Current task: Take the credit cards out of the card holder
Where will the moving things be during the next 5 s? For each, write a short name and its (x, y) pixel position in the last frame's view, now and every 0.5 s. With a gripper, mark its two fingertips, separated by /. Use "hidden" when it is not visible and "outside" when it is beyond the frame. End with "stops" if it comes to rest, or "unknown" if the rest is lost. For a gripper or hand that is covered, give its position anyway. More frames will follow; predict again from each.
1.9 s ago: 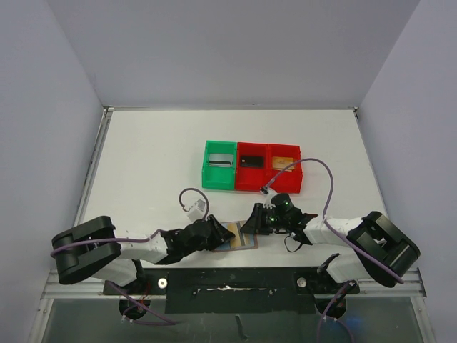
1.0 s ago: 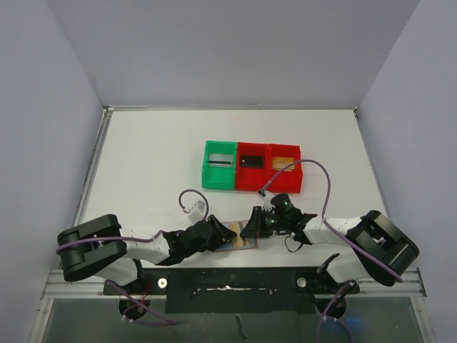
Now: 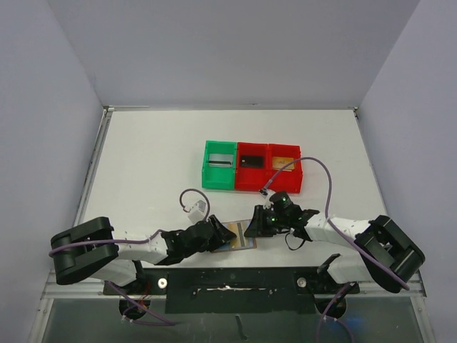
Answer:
brown card holder with clear sleeves: (233, 236) (233, 236) (232, 236) (229, 238) (224, 240) (222, 241) (218, 242) stops
gold credit card with black stripe: (235, 235) (234, 234) (232, 235) (230, 236) (225, 238) (222, 240) (219, 241) stops
gold credit card with black stripe: (241, 234) (240, 233) (239, 233) (236, 235) (231, 237) (229, 238) (225, 239) stops
robot's left gripper: (229, 239)/(235, 236) (231, 239)/(236, 236) (230, 239)/(231, 238) (227, 240)/(227, 240) (219, 243)/(219, 243) (219, 244)/(219, 244) (216, 244)/(216, 244) (212, 246)/(213, 246) stops
robot's right gripper: (244, 235)/(246, 236) (243, 234)/(244, 234) (241, 234)/(242, 234) (241, 234)/(242, 235) (241, 236)/(243, 236) (227, 233)/(230, 233) stops

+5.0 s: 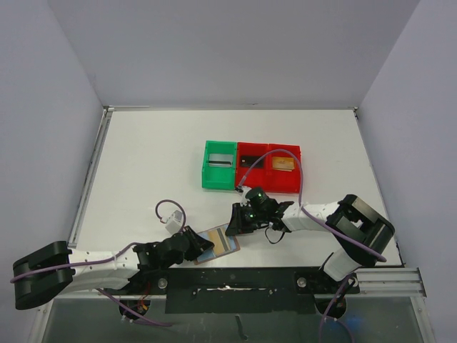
brown card holder with clear sleeves: (216, 244) (216, 244) (216, 244) (216, 244) (216, 244) (216, 244) (217, 244) (229, 238) (241, 227) stops
gold credit card with black stripe: (216, 242) (216, 242) (212, 243) (211, 243) (211, 243) (211, 243) (211, 243) (205, 240) (216, 217) (229, 198) (235, 187)
gold credit card with black stripe: (223, 241) (223, 241) (223, 241) (223, 241) (223, 241) (223, 241) (224, 241) (236, 235) (247, 225) stops
robot's left gripper: (212, 244)/(213, 244) (211, 244)/(211, 244) (206, 246)/(206, 246) (206, 246)/(206, 246) (206, 245)/(206, 245) (208, 245)/(210, 243) (209, 243)/(209, 243) (202, 241)/(202, 241) (208, 206)/(208, 206) (226, 194)/(226, 194) (231, 186)/(231, 186)
robot's right gripper: (226, 233)/(228, 233) (228, 232)/(229, 232) (232, 231)/(233, 231) (224, 229)/(230, 229) (213, 236)/(218, 235) (214, 236)/(217, 236) (216, 236)/(219, 236) (226, 228)/(232, 228) (259, 180)/(269, 185) (261, 182)/(269, 186) (248, 182)/(252, 183)

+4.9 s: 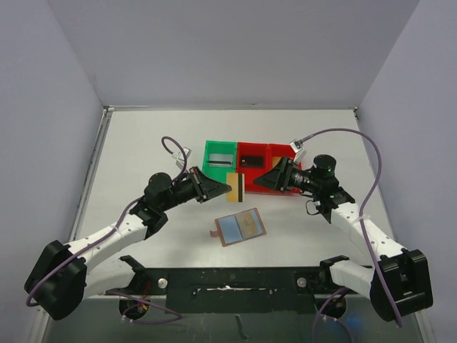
gold credit card with black stripe: (235, 187) (236, 186) (244, 181) (259, 171) (277, 161) (281, 162) stops
robot's left gripper: (231, 186)/(231, 186) (232, 186)/(232, 186) (233, 185)/(233, 185) (220, 192)/(227, 187) (213, 201)/(223, 196) (210, 205)/(221, 200) stops
robot's right gripper: (253, 181)/(258, 183) (242, 182)/(243, 183) (242, 184)/(242, 184) (264, 162)/(264, 162) (280, 167)/(280, 167) (291, 169)/(291, 169) (287, 163)/(287, 163) (284, 160)/(284, 160) (282, 158)/(283, 158) (282, 162)/(283, 159) (281, 164)/(282, 161)

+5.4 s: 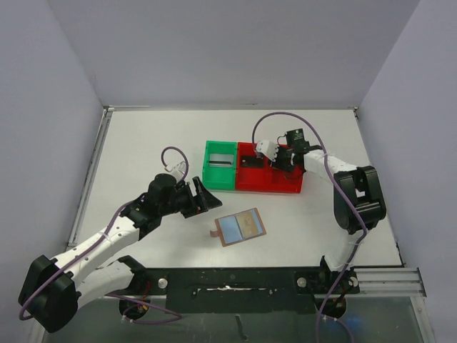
gold credit card with black stripe: (247, 225) (247, 225) (247, 225) (247, 225) (247, 225) (247, 225) (247, 225) (246, 224) (245, 223) (242, 222) (236, 224)
robot's left gripper: (209, 208)/(221, 202) (210, 210)/(222, 204) (223, 209)/(235, 205) (223, 223)/(235, 218) (223, 229)/(233, 225) (223, 231)/(230, 228) (223, 232)/(227, 231) stops
robot's right gripper: (280, 166)/(282, 162) (276, 154)/(286, 146) (265, 172)/(277, 175) (251, 180)/(260, 189) (243, 212)/(253, 216) (245, 218)/(253, 220) (247, 223)/(254, 224) (249, 224)/(251, 224) (249, 223)/(250, 223) (240, 221)/(244, 221) (228, 220)/(232, 221)

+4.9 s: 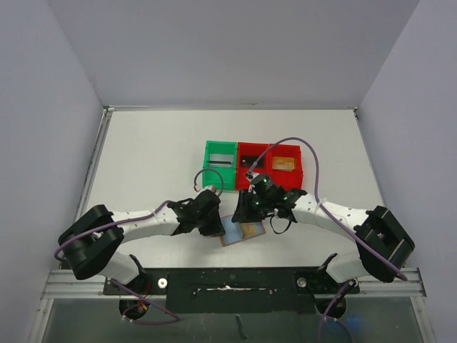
gold credit card with black stripe: (239, 222) (231, 229) (231, 229) (231, 229) (231, 229) (231, 229) (231, 229) stops
robot's right gripper: (233, 221)/(237, 221) (230, 219)/(233, 220) (242, 215)/(246, 217) (236, 223)/(240, 224) (237, 225)/(242, 225) (238, 228)/(242, 228) (235, 228)/(237, 228) (238, 227)/(241, 227) (236, 227)/(238, 228) (238, 227)/(238, 227) (241, 227)/(241, 227)

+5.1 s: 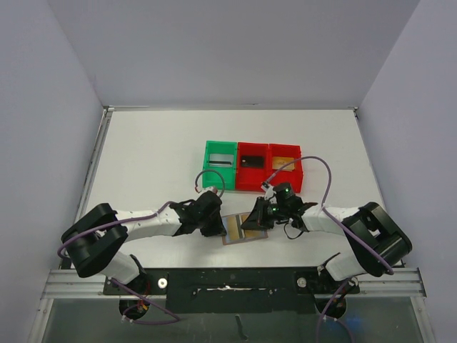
gold credit card with black stripe: (235, 228) (240, 229) (241, 229) stops
robot's left gripper: (226, 233)/(226, 233) (226, 233)/(226, 233) (228, 227)/(232, 227) (235, 230)/(238, 230) (234, 231)/(234, 231) stops

